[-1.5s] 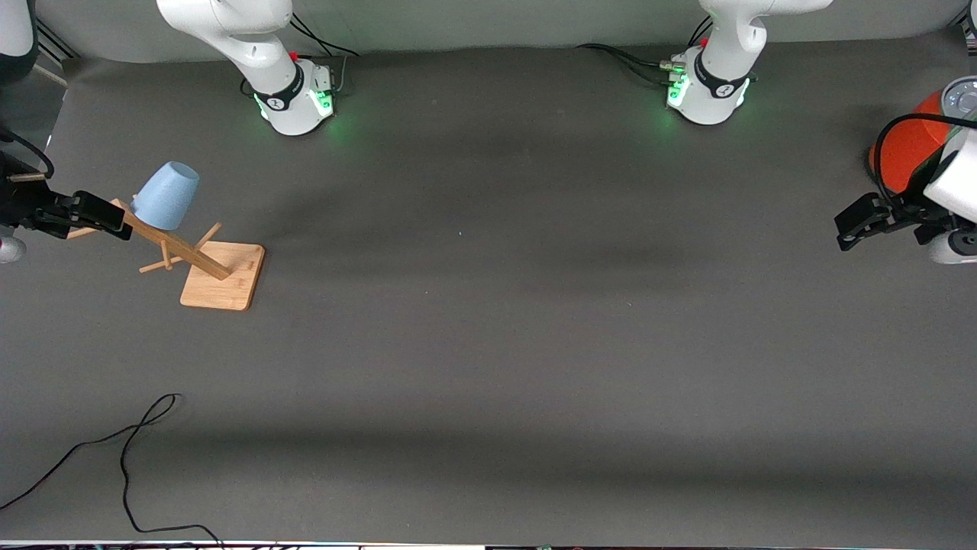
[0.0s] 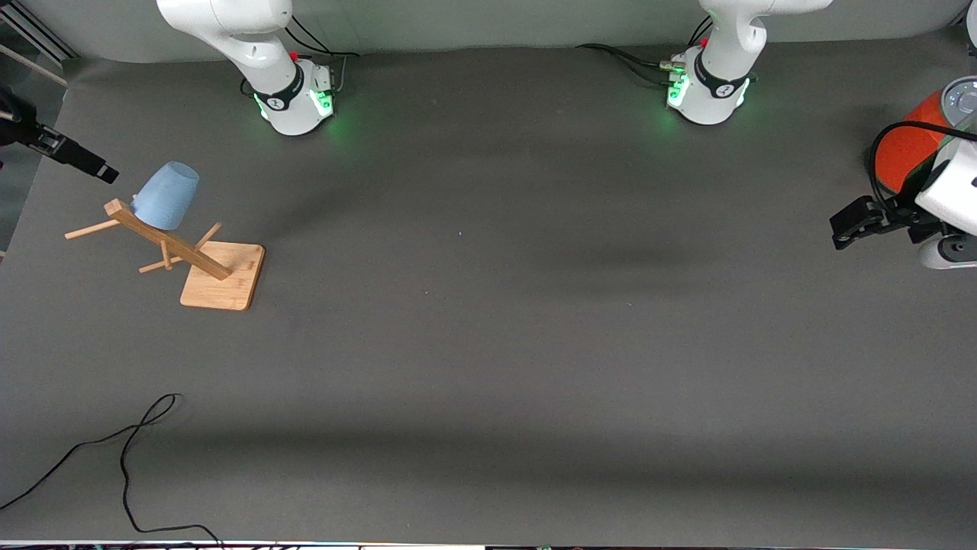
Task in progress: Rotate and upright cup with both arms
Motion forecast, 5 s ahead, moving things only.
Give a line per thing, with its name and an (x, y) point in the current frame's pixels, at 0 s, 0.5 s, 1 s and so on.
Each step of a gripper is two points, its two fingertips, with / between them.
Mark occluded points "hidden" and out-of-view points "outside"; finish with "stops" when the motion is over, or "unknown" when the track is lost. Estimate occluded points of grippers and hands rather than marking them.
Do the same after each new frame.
light blue cup: (166, 194) (166, 194) (166, 194) (168, 193) (173, 191) (198, 166) (270, 161) (372, 187) (473, 213) (518, 229) (523, 240)
robot's left gripper: (840, 244)/(910, 238) (834, 246)/(903, 241) (837, 249)/(906, 243) (868, 243)/(940, 234) (873, 243)/(945, 233) (844, 260)/(912, 252) (832, 269)/(898, 262) (831, 272)/(896, 264) (827, 272)/(892, 264) (814, 272)/(879, 266) (814, 273)/(879, 266)
robot's right gripper: (72, 157)/(113, 178) (101, 166)/(133, 194) (138, 184)/(165, 212) (149, 189)/(173, 215) (152, 191)/(174, 214) (177, 164)/(198, 190) (242, 121)/(260, 151) (382, 141)/(394, 177) (482, 193)/(489, 229) (514, 223)/(518, 256) (519, 239)/(522, 270)

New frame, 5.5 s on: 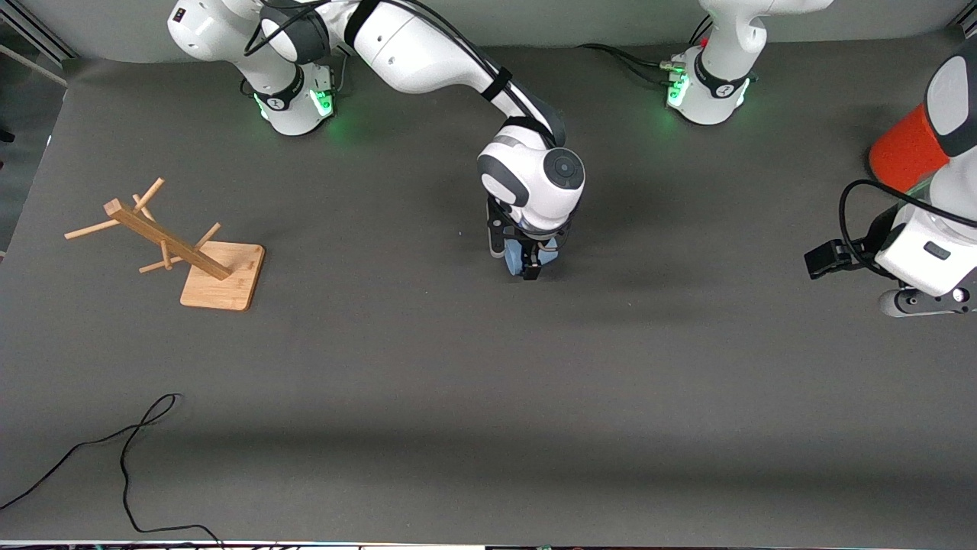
light blue cup: (528, 251) (528, 251) (528, 251) (528, 249) (528, 246) (528, 246) (528, 246) (528, 243) (536, 240) (577, 238) (659, 231)
robot's left gripper: (814, 273)/(879, 266) (816, 272)/(881, 265) (802, 271)/(867, 265) (675, 269)/(735, 259) (538, 292)/(592, 277) (497, 264)/(541, 251) (502, 258)/(539, 248) (517, 260)/(538, 256) (536, 244)/(540, 243) (592, 243)/(597, 242) (688, 231)/(694, 229)
robot's right gripper: (519, 238)/(522, 274) (517, 218)/(522, 256) (413, 163)/(433, 212) (216, 181)/(259, 224) (107, 209)/(156, 236) (63, 239)/(118, 245) stops

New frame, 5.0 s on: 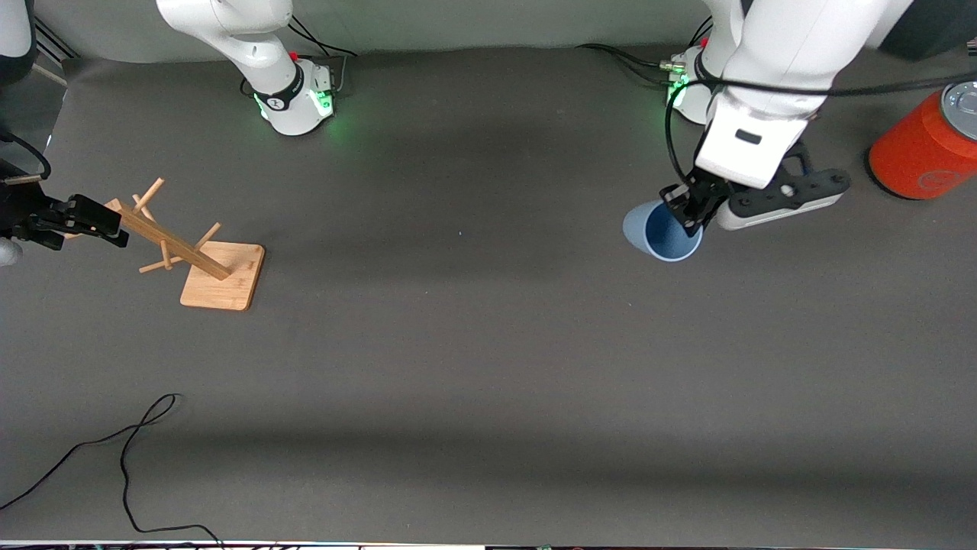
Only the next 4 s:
light blue cup: (661, 231) (612, 262) (588, 294) (579, 290) (571, 284) stops
robot's left gripper: (688, 232)/(693, 230) (631, 262)/(635, 261) (603, 296)/(606, 294) (583, 298)/(592, 294) (573, 308)/(610, 290) (606, 312)/(652, 291) (763, 310)/(815, 288) (828, 259)/(886, 242) (822, 241)/(883, 228)

